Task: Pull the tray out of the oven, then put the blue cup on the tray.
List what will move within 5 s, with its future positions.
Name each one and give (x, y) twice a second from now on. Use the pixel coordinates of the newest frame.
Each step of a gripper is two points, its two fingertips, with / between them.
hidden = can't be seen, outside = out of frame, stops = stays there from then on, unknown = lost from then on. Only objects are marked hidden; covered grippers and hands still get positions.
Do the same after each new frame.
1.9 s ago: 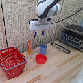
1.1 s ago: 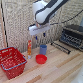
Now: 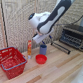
gripper: (51, 38)/(45, 43) (53, 37)/(47, 42) (57, 35)/(52, 40) (64, 33)/(59, 38) (70, 34)/(65, 39) (72, 36)/(67, 40) (72, 37)/(67, 41) (72, 38)/(68, 42) (72, 37)/(70, 40) (71, 38)/(71, 38) (71, 38)/(71, 38)

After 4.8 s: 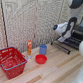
dark oven tray: (75, 38) (74, 38) (73, 38) (72, 38) (71, 38) stops
gripper: (71, 38)/(71, 38) (71, 38)/(70, 38) (69, 39)/(68, 39) (66, 40)/(65, 40) (65, 40)/(65, 40) (64, 40)/(62, 42) (66, 34)/(61, 39) (67, 31)/(61, 36) (67, 33)/(61, 37) (65, 33)/(58, 36) (62, 33)/(54, 34)

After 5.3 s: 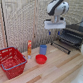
blue cup: (43, 50) (43, 50) (43, 50) (43, 50) (44, 49) (44, 50) (44, 47) (47, 37) (52, 33) (60, 33) (65, 33)
gripper: (59, 34)/(51, 35) (55, 41)/(48, 41) (53, 46)/(46, 45) (52, 50)/(45, 49) (52, 50)/(46, 50) (49, 50)/(48, 50) (48, 47)/(48, 47) (51, 38)/(51, 38) (56, 34)/(56, 34) (64, 34)/(64, 34) (69, 34)/(69, 34)

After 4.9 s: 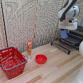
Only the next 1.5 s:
blue cup: (64, 34) (68, 32) (69, 35) (69, 35)
gripper: (68, 34)/(68, 34) (72, 32)/(72, 32) (73, 32)/(72, 32) (73, 34)/(69, 33)

